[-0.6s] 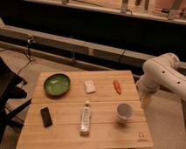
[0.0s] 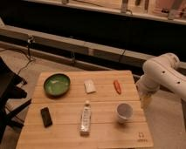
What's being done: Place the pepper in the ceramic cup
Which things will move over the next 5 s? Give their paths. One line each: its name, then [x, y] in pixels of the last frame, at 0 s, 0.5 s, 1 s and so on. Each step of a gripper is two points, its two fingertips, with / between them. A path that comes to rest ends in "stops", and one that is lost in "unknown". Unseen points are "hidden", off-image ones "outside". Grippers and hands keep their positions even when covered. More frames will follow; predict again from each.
robot's right gripper: [144, 108]/[139, 87] [144, 108]/[139, 87] [144, 108]/[139, 87] [144, 108]/[139, 87] [140, 105]/[134, 85] [138, 104]/[131, 84] [136, 102]/[127, 83] [134, 101]/[123, 82] [131, 99]/[118, 81] [128, 97]/[114, 81] [127, 95]/[111, 81]

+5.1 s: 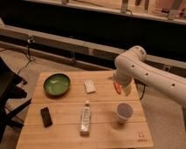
robot's right gripper: [126, 95]/[109, 81] [125, 94]/[107, 81] [125, 93]/[106, 82] [124, 92]/[105, 83] [124, 92]/[104, 84] [124, 92]/[104, 85] [124, 92]/[104, 85] [124, 92]/[104, 86] [125, 91]/[106, 85] [125, 89]/[107, 84] [128, 86]/[110, 81]

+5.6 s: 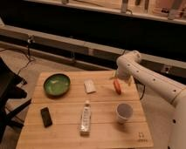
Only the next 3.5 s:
robot's right gripper: [129, 86]/[112, 81] [127, 88]/[110, 82] [128, 89]/[112, 84] [126, 89]/[110, 84] [126, 91]/[110, 86] [128, 91]/[111, 87] stops

